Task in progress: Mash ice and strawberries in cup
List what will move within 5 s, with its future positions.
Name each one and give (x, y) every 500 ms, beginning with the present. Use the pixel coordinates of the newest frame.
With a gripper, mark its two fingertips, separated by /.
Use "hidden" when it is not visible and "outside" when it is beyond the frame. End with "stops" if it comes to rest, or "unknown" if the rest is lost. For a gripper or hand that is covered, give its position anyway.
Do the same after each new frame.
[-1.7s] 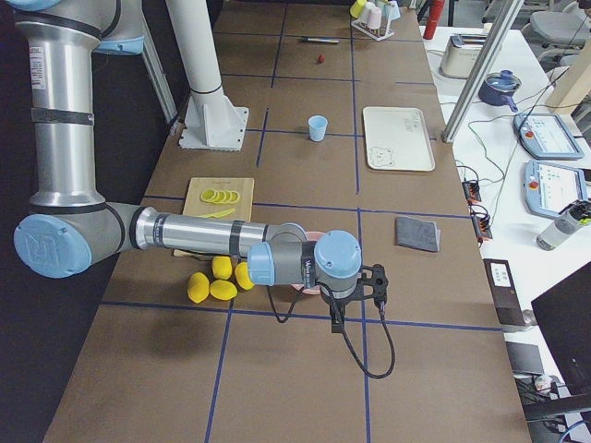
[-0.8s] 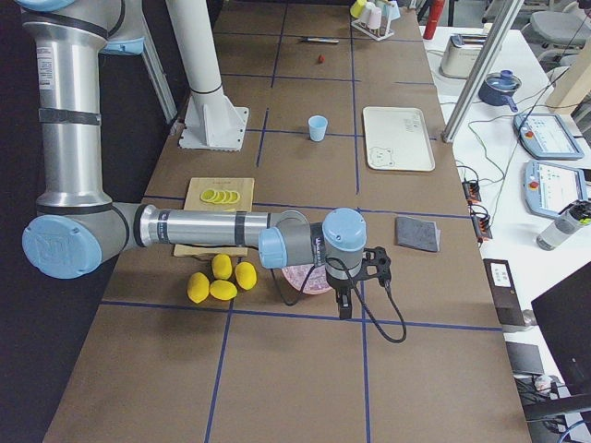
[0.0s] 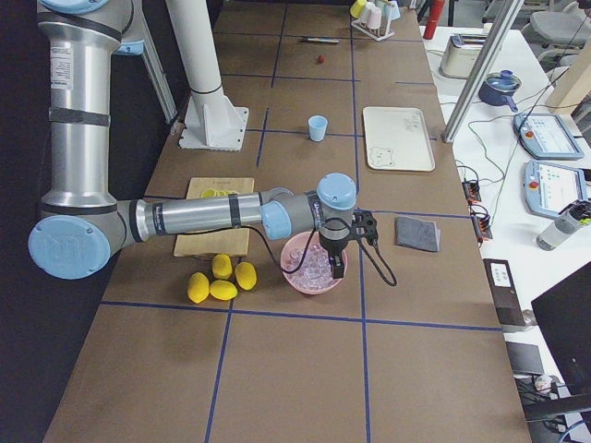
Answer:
clear ice cube: (319, 278) (319, 278) (319, 278) (319, 278) (319, 278) (319, 278) (319, 278) (318, 276) (316, 271) (320, 239) (330, 186)
robot's right gripper: (329, 247)/(335, 275) (322, 244)/(328, 269) (319, 249)/(324, 269) (314, 256)/(319, 273) (309, 263)/(315, 279) (307, 265)/(312, 281) (306, 265)/(312, 279) (307, 267)/(312, 280) (308, 268)/(311, 275) (306, 247)/(309, 253) (325, 191)/(327, 197)

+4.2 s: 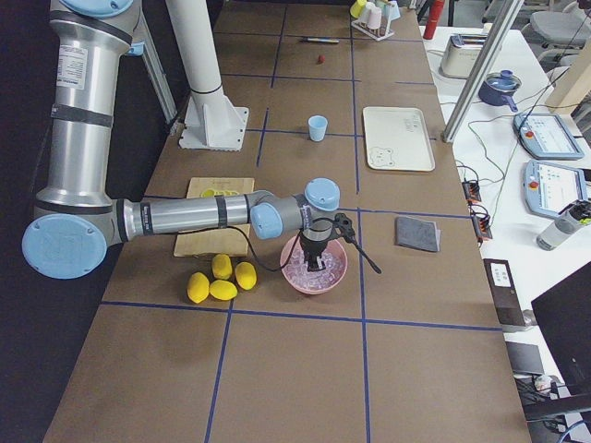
clear ice cube: (315, 269) (325, 215) (334, 163) (327, 143) (320, 123) (316, 114) (317, 117) hidden hidden hidden hidden
robot's right gripper: (307, 263)/(310, 269) (311, 225)/(314, 231) (329, 159)/(330, 164) (316, 119)/(316, 124) (313, 110)/(313, 114) (316, 111)/(316, 115) (316, 114)/(316, 118) (317, 112)/(316, 121) (321, 104)/(320, 117) (327, 107)/(327, 125) (327, 151)/(329, 172)

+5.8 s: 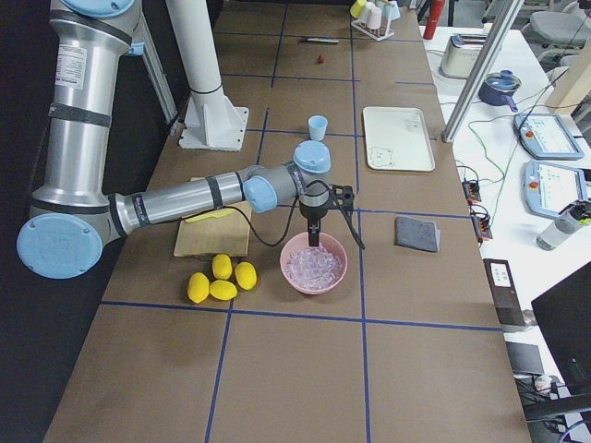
clear ice cube: (303, 264) (303, 264) (303, 264) (303, 264) (303, 264) (303, 264) (303, 264) (303, 264) (304, 260) (310, 244) (326, 205)
robot's right gripper: (315, 221)/(314, 246) (309, 240)/(307, 265) (302, 242)/(301, 266) (301, 247)/(300, 268) (302, 250)/(301, 267) (302, 251)/(302, 266) (302, 251)/(302, 266) (301, 252)/(301, 267) (301, 256)/(301, 263) (306, 244)/(306, 249) (329, 197)/(329, 203)

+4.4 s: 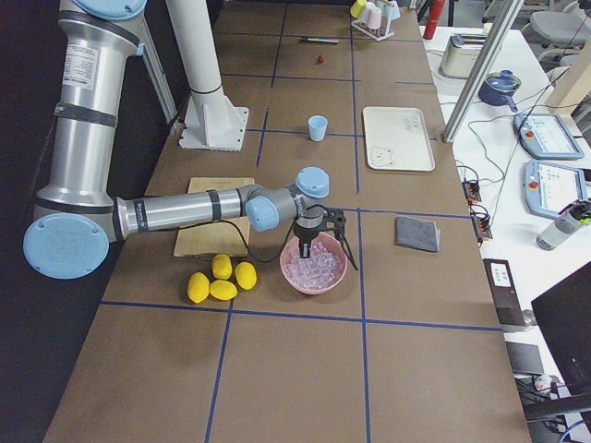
clear ice cube: (305, 255) (324, 215) (324, 181) (323, 149) (321, 116) (320, 112) (319, 116) hidden hidden hidden hidden
robot's right gripper: (303, 250)/(303, 256) (322, 213)/(322, 218) (333, 149)/(334, 154) (319, 116)/(319, 120) (318, 107)/(318, 110) (320, 112)/(320, 115) (318, 115)/(318, 119) (318, 114)/(317, 119) (319, 112)/(319, 120) (329, 107)/(329, 123) (340, 134)/(343, 154)

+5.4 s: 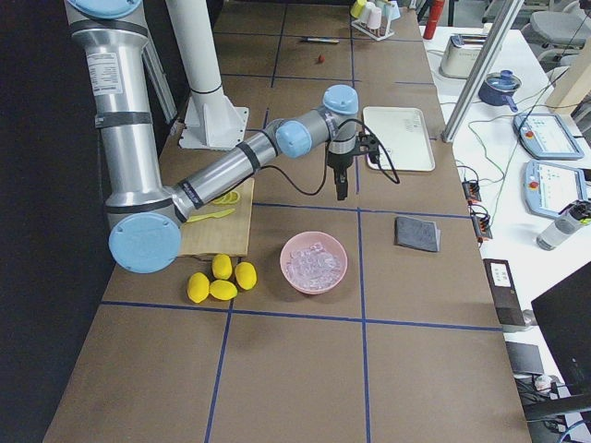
clear ice cube: (320, 272) (320, 272) (320, 272) (320, 272) (320, 272) (320, 272) (322, 269) (324, 263) (329, 246) (327, 204) (325, 161)
robot's right gripper: (337, 176)/(341, 199) (328, 220)/(330, 244) (323, 241)/(324, 265) (318, 246)/(320, 268) (317, 253)/(318, 273) (317, 255)/(317, 273) (317, 257)/(318, 271) (320, 260)/(320, 266) (327, 242)/(328, 248) (340, 182)/(341, 187) (329, 136)/(329, 140)

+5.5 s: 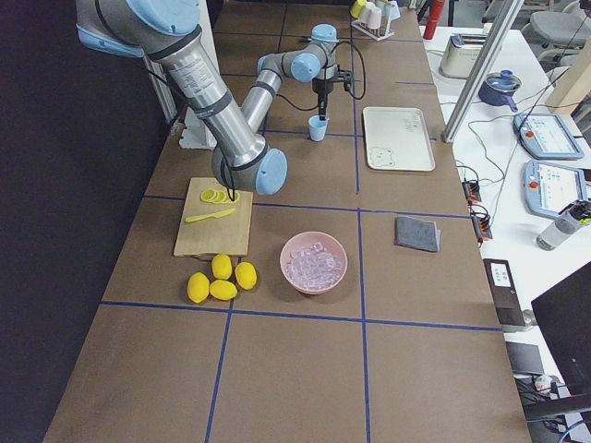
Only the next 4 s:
robot's left gripper: outside outside outside outside outside/(336, 1) outside/(335, 7) (335, 14)/(332, 22) (328, 36)/(327, 44) (325, 49)/(325, 58)
robot's right gripper: (322, 117)/(322, 120) (319, 111)/(319, 114) (317, 112)/(317, 115) (316, 112)/(316, 118) (318, 106)/(317, 118) (328, 103)/(327, 118) (346, 121)/(349, 139) (358, 172)/(367, 194) (359, 224)/(369, 252)

